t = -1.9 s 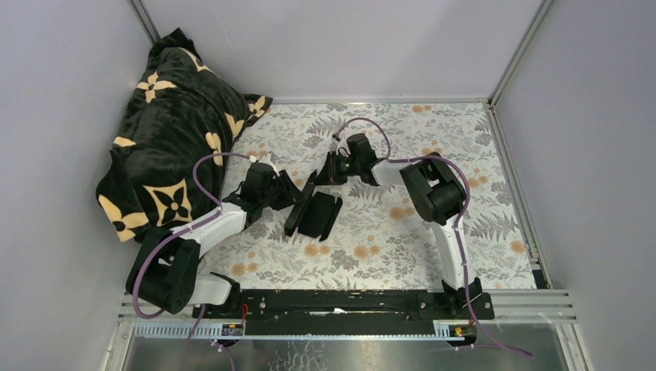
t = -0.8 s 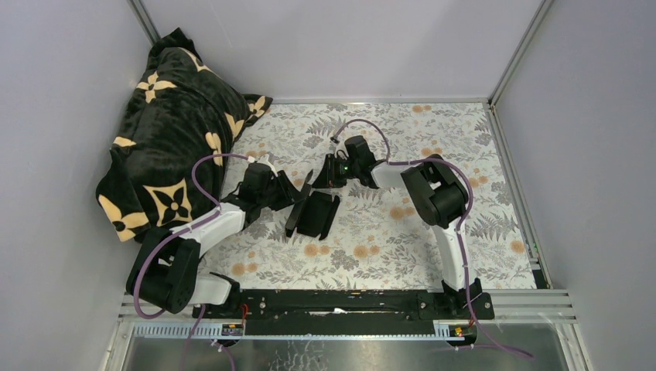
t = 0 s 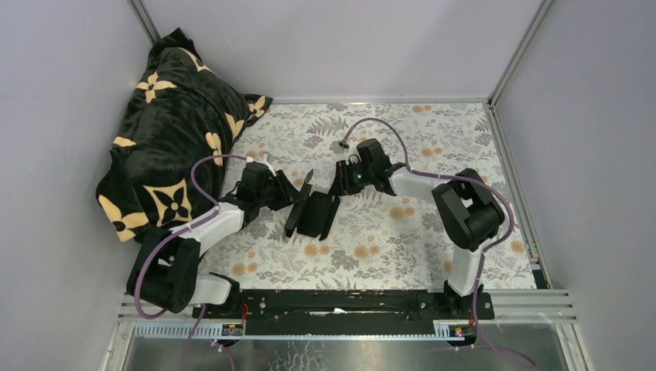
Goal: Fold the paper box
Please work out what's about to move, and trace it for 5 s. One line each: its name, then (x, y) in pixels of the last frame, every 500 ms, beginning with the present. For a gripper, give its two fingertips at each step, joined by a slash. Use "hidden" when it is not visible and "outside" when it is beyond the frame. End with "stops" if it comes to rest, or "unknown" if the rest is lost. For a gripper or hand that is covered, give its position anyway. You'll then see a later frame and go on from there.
robot's right gripper: (329, 193)/(333, 192) (327, 215)/(335, 211) (332, 220)/(343, 216) (326, 218)/(335, 216) (328, 218)/(334, 217) (330, 218)/(333, 217) (331, 213)/(334, 213) (342, 225)/(344, 225) (346, 228)/(351, 227) (330, 187)/(335, 186) (331, 190)/(335, 189)

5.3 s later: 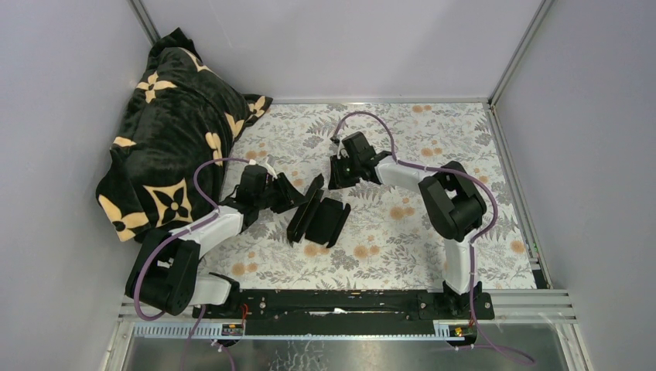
robot's right gripper: (330, 187)/(333, 187) (326, 188)/(329, 188) (321, 187)/(324, 187) (320, 188)/(323, 188) (319, 198)/(321, 197) (323, 196)/(326, 195) (333, 167)/(337, 166) (322, 169)/(327, 168) (322, 180)/(327, 180) (322, 185)/(326, 185) (319, 185)/(323, 184)

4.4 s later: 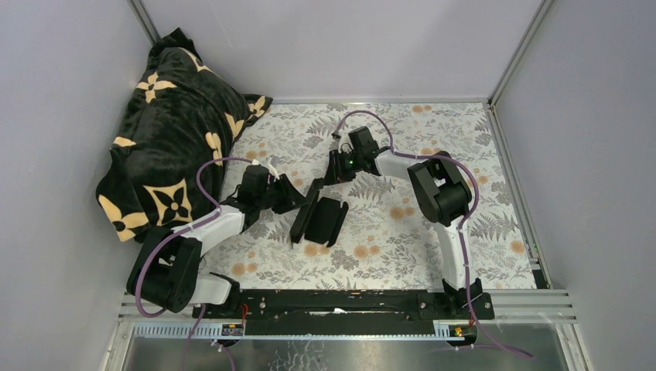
black paper box: (319, 215) (319, 215) (319, 215) (319, 215) (318, 216) (316, 219) (310, 224) (305, 229) (303, 236) stops
robot's right gripper: (322, 184)/(326, 183) (319, 185)/(323, 185) (315, 181)/(319, 181) (312, 179)/(317, 178) (312, 182)/(316, 181) (314, 186)/(318, 185) (318, 193)/(322, 192) (322, 197)/(327, 196) (336, 195)/(345, 194) (343, 209)/(352, 208) (333, 228)/(342, 225)

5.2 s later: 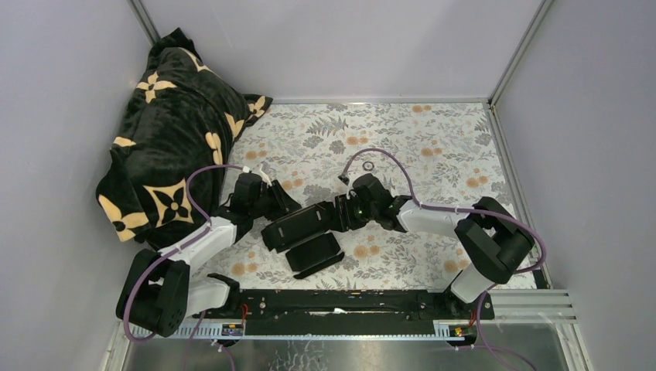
robot's right gripper: (331, 227)/(340, 224) (329, 226)/(336, 224) (327, 225)/(334, 223) (327, 225)/(331, 223) (331, 220)/(334, 218) (328, 221)/(336, 217) (327, 221)/(334, 217) (328, 225)/(333, 222) (328, 224)/(329, 224) (330, 222)/(331, 221) (324, 223)/(326, 222)

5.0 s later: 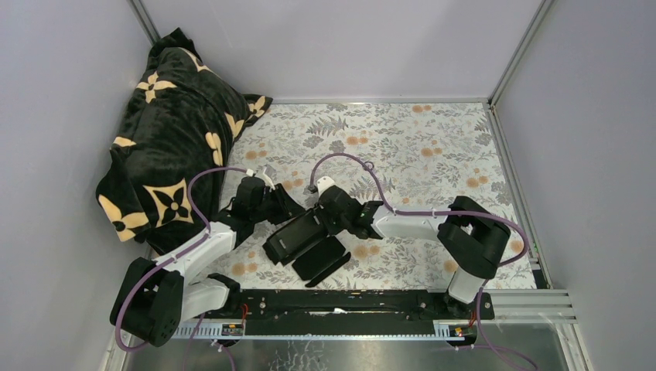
black paper box: (306, 246) (306, 247) (305, 247) (305, 247) (305, 247) (301, 246) (292, 243) (295, 239) (300, 238) stops
robot's left gripper: (301, 211)/(306, 209) (301, 211)/(306, 209) (301, 210)/(305, 208) (294, 207)/(299, 205) (291, 203)/(296, 201) (292, 207)/(296, 204) (292, 205)/(296, 203) (291, 205)/(295, 203) (290, 210)/(294, 208) (288, 211)/(292, 209) (287, 217)/(291, 215)
robot's right gripper: (324, 223)/(326, 222) (322, 228)/(327, 224) (322, 226)/(330, 221) (334, 226)/(338, 224) (326, 252)/(329, 249) (320, 261)/(322, 258) (314, 256)/(317, 254) (318, 247)/(321, 246) (321, 241)/(324, 240) stops

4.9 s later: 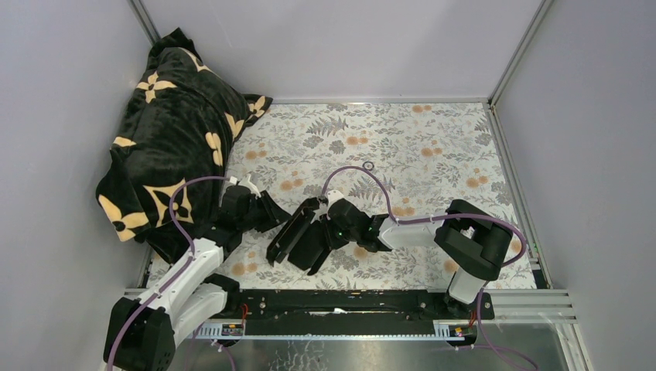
robot's right gripper: (321, 241)/(324, 240) (321, 241)/(323, 239) (320, 240)/(323, 238) (320, 240)/(323, 238) (320, 240)/(323, 238) (324, 242)/(328, 240) (333, 216)/(340, 214) (324, 187)/(330, 186) (318, 193)/(324, 193) stops

